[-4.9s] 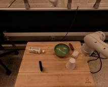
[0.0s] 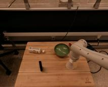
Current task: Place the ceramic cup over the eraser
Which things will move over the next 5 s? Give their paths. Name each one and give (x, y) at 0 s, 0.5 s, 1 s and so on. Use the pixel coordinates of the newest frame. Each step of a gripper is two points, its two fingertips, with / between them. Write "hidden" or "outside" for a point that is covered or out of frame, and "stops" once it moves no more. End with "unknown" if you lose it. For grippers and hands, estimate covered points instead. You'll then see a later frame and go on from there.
white ceramic cup: (71, 64) (70, 63) (68, 62) (66, 61) (65, 61) (63, 60) (61, 59) (60, 58) (58, 57) (57, 56) (55, 55)
robot's right gripper: (74, 67)/(68, 57) (74, 67)/(69, 59) (73, 64)/(71, 61) (72, 63)/(71, 61) (72, 62)/(71, 60) (71, 61)/(69, 58) (70, 59)/(68, 57) (67, 58)/(65, 56) (64, 57)/(62, 55) (60, 56)/(57, 54) (56, 55)/(53, 53)

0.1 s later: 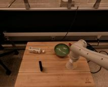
white ceramic cup: (71, 64) (69, 63) (68, 62) (66, 61) (64, 60) (63, 59) (61, 59) (60, 58) (58, 57) (56, 56) (55, 55)
robot's right gripper: (74, 68)/(68, 57) (73, 66)/(70, 60) (72, 64)/(71, 61) (72, 63)/(71, 61) (72, 62)/(70, 60) (71, 60)/(69, 58) (70, 59)/(67, 56) (67, 58)/(64, 56) (64, 57)/(61, 55) (59, 55)/(56, 53) (55, 54)/(52, 52)

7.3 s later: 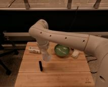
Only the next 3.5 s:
white ceramic cup: (46, 56) (44, 58) (41, 59) (40, 62) (39, 64) (40, 65) (40, 67) (39, 68)
robot's right gripper: (47, 55)/(44, 54) (44, 56)/(41, 55) (42, 58)/(38, 57) (41, 60)/(38, 59) (40, 63)/(36, 62) (40, 64)/(37, 63) (43, 66)/(34, 63) (44, 67)/(32, 64)

